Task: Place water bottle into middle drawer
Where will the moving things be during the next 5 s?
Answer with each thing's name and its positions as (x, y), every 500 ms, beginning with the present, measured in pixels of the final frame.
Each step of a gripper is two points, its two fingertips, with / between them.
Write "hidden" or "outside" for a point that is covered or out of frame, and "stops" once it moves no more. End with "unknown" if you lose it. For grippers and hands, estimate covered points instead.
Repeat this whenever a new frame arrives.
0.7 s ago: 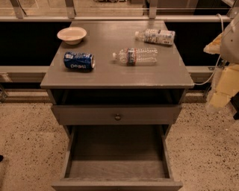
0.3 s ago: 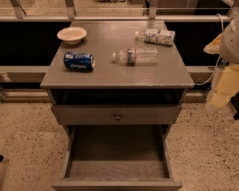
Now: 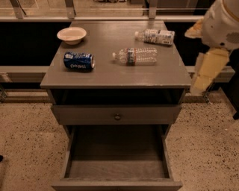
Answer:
clear water bottle with red-striped label: (136, 57) (136, 57) (136, 57) (136, 57) (136, 57) (136, 57) (136, 57) (135, 57) (132, 56) (133, 50) (144, 53)
robot gripper with yellow fingers: (194, 93)/(185, 35) (164, 71)/(152, 19) (156, 64)/(142, 18) (159, 66)/(145, 26) (160, 70)/(148, 34) (157, 72)/(148, 40) (151, 72)/(145, 43) (147, 70)/(142, 47) (145, 66)/(142, 48) (148, 62)/(145, 42) (160, 69)/(159, 47)

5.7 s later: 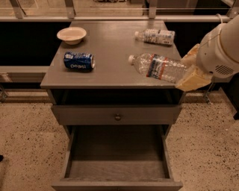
clear water bottle with red-striped label: (161, 68) (158, 69) (150, 80) (136, 106) (130, 119) (128, 137) (125, 156) (123, 161) (122, 163) (123, 164) (123, 165)
robot gripper with yellow fingers: (177, 87)/(179, 64) (174, 87)/(176, 64) (164, 97)/(167, 74) (148, 123)/(150, 101) (140, 134)/(142, 113) (136, 151)/(138, 133) (133, 167)/(133, 151) (129, 173)/(132, 158) (129, 175)/(131, 160) (129, 176)/(132, 159) (131, 180)/(134, 155)

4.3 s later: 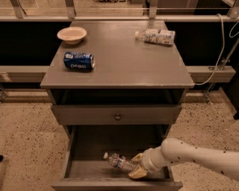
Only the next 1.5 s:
gray wooden drawer: (117, 158) (117, 160) (117, 162) (117, 164)
robot gripper with yellow fingers: (129, 175)/(131, 160) (130, 179)/(133, 156) (132, 183)/(135, 152) (133, 186)/(137, 149)

